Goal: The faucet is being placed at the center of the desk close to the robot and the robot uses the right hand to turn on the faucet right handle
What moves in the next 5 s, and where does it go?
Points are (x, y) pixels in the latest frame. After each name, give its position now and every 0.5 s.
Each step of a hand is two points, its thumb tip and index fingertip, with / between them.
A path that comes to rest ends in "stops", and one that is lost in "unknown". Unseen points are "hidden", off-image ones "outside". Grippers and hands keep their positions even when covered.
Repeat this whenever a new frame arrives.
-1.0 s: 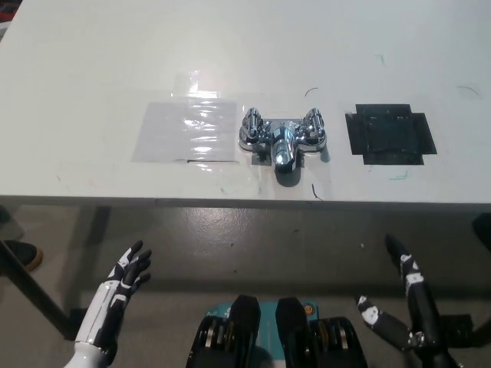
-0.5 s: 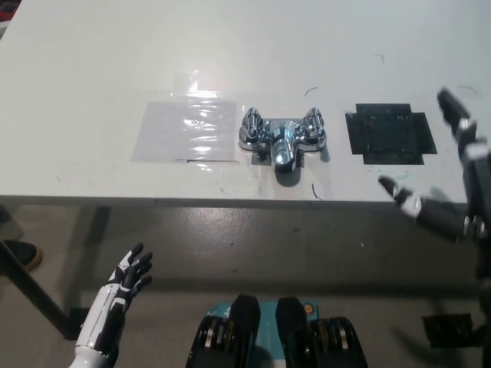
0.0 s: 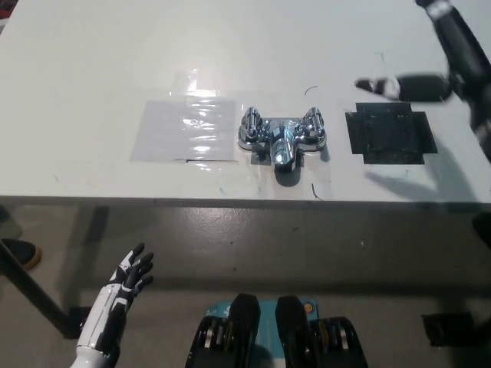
chrome faucet lever handle: (315, 121) (315, 121) (315, 121) (315, 121) (315, 121) (315, 121) (316, 122) (319, 121) (326, 119) (329, 116) (332, 111)
left robot hand: (151, 265)/(142, 245) (155, 265)/(147, 245) (157, 264)/(150, 245) (159, 264)/(153, 244) (161, 262)/(154, 242) (161, 260)/(154, 241) (160, 259)/(154, 240) (160, 259)/(153, 239) (160, 257)/(153, 237) (160, 254)/(153, 234) (160, 252)/(153, 232)
right robot hand: (356, 84)/(407, 0) (319, 74)/(326, 0) (311, 95)/(313, 26) (301, 112)/(302, 47) (301, 127)/(298, 67) (306, 139)/(301, 83) (306, 140)/(306, 91) (307, 135)/(319, 89) (315, 130)/(327, 89) (318, 128)/(332, 90) (331, 123)/(343, 87)

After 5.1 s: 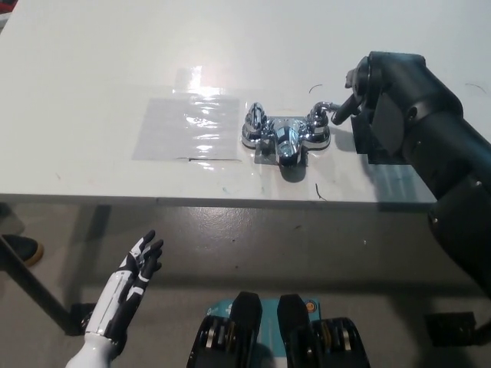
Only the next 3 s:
right robot hand: (334, 122)/(345, 86) (339, 117)/(354, 74) (343, 118)/(352, 76) (365, 73)/(366, 45) (403, 41)/(394, 13) (420, 174)/(403, 88) (414, 288)/(402, 186)

